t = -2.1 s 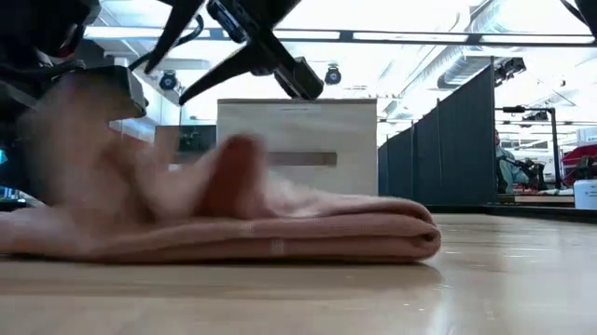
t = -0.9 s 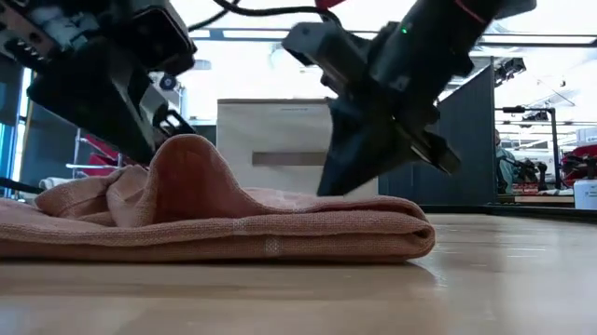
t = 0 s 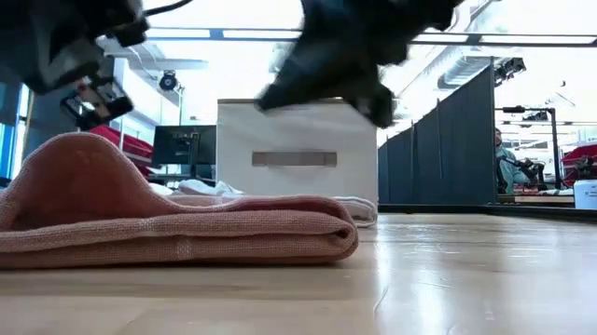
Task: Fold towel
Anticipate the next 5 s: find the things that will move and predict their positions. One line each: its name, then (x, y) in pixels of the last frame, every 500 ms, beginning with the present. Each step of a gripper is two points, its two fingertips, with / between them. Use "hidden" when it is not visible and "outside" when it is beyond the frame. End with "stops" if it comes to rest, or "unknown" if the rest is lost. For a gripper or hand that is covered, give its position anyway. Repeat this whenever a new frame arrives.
pink towel: (157, 223) (209, 229) (499, 237) (519, 216) (519, 216) (519, 216) (519, 216) (519, 216) (515, 219) (515, 219) (522, 217)
white towel with red stripes: (267, 208) (267, 208) (267, 208) (267, 208) (267, 208) (257, 211) (232, 220) (205, 232) (205, 232) (205, 232) (272, 222)
left gripper: (39, 93)/(52, 87) (0, 166)/(7, 160) (25, 171)/(35, 167) (105, 141)/(113, 136) (215, 107)/(222, 102) (242, 186)/(249, 182) (228, 209)/(236, 204) (231, 197)/(242, 190) (177, 200)/(188, 195) (177, 221)/(190, 216) (236, 214)/(246, 210)
right gripper: (257, 104)/(264, 110) (334, 214)/(352, 216) (592, 203)/(595, 207) (590, 186)/(595, 191) (498, 74)/(505, 80) (481, 39)/(487, 44) (491, 71)/(499, 76) (517, 150)/(528, 153) (453, 210)/(465, 213) (416, 47)/(422, 53) (422, 42)/(428, 48)

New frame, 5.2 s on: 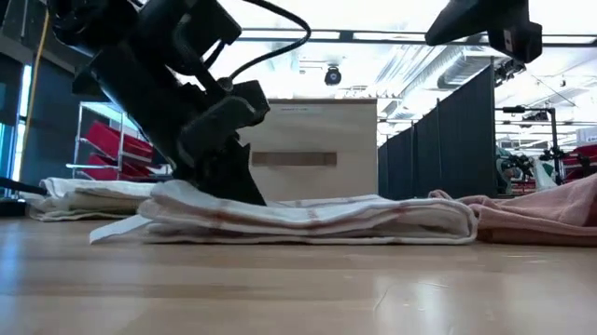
white towel with red stripes: (298, 219) (275, 218) (273, 218) (271, 219) (266, 224) (276, 221) (277, 221) (278, 221) (282, 220) (295, 216) (306, 213)
cream towel: (101, 199) (101, 199) (89, 200) (77, 202) (64, 207) (65, 211) (65, 211) (69, 211) (73, 210) (81, 209) (88, 207)
left gripper: (259, 211)/(268, 207) (184, 97)/(192, 92) (127, 141)/(137, 138) (69, 186)/(83, 183) (6, 199)/(22, 197) (3, 195)/(19, 193) (4, 196)/(20, 193) (14, 197)/(31, 194) (34, 182)/(49, 179) (76, 127)/(88, 122) (119, 72)/(129, 65)
right gripper: (424, 40)/(430, 46) (422, 37)/(427, 43) (420, 39)/(425, 45) (417, 41)/(423, 46) (419, 36)/(425, 42) (408, 92)/(418, 98) (390, 186)/(405, 192) (396, 187)/(409, 192) (392, 170)/(405, 174) (367, 103)/(376, 107) (367, 41)/(373, 46)

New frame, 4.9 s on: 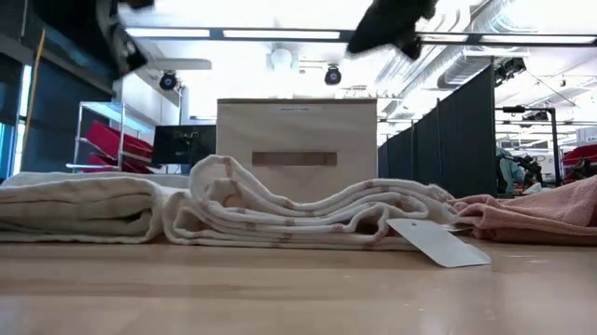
left gripper: (109, 82)/(119, 75) (143, 67)/(149, 60) (152, 83)/(157, 77) (158, 72)/(161, 66) (148, 71)/(152, 64) (139, 70)/(143, 63) (146, 80)/(151, 75) (149, 82)/(153, 76) (144, 76)/(148, 70) stops
right gripper: (347, 49)/(354, 54) (427, 38)/(432, 44) (460, 50)/(465, 56) (467, 45)/(471, 50) (472, 61)/(476, 67) (477, 77)/(480, 84) (486, 63)/(489, 69) stops

